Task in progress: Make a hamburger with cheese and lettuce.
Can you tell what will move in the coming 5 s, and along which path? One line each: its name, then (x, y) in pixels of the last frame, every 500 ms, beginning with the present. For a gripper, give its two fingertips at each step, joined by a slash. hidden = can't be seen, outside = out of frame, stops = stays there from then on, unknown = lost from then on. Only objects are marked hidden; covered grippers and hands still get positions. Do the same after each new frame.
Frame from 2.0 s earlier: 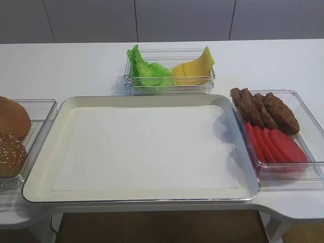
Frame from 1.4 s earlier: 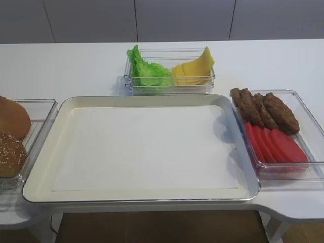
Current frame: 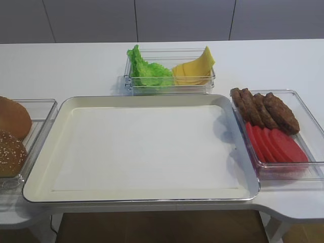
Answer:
bottom hamburger bun: (9, 118) (11, 117) (11, 116) (10, 115) (10, 109) (10, 89) (11, 68) (66, 77) (113, 91) (141, 101) (141, 103)
robot's left gripper: outside outside outside outside outside outside outside (60, 71)/(65, 73) (125, 80)/(129, 84) (138, 95)/(141, 100) (140, 97)/(141, 103)

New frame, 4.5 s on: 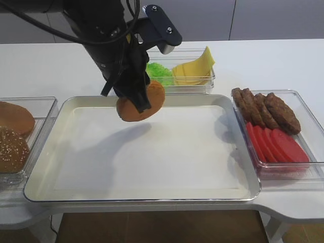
bottom hamburger bun: (141, 101) (141, 104) (143, 113) (141, 116) (141, 117) (142, 118) (143, 119) (144, 122) (145, 129) (146, 136) (146, 138)
robot's left gripper: (138, 95)/(141, 100) (140, 97)/(141, 103) (143, 108)/(144, 114) (140, 112)/(141, 117) (140, 112)/(140, 118) (142, 115)/(143, 120) (143, 115)/(144, 123) (144, 117)/(146, 129) (146, 121)/(149, 135) (147, 123)/(152, 142) (142, 115)/(153, 131)

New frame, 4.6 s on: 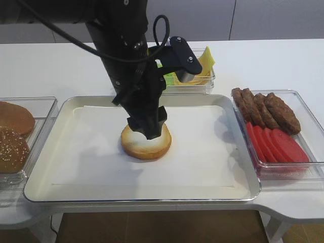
robot's left gripper: (148, 118)/(154, 137) (136, 119)/(149, 134) (139, 114)/(157, 125) (145, 113)/(167, 121) (119, 77)/(144, 81) (24, 87)/(52, 92) outside outside outside outside outside

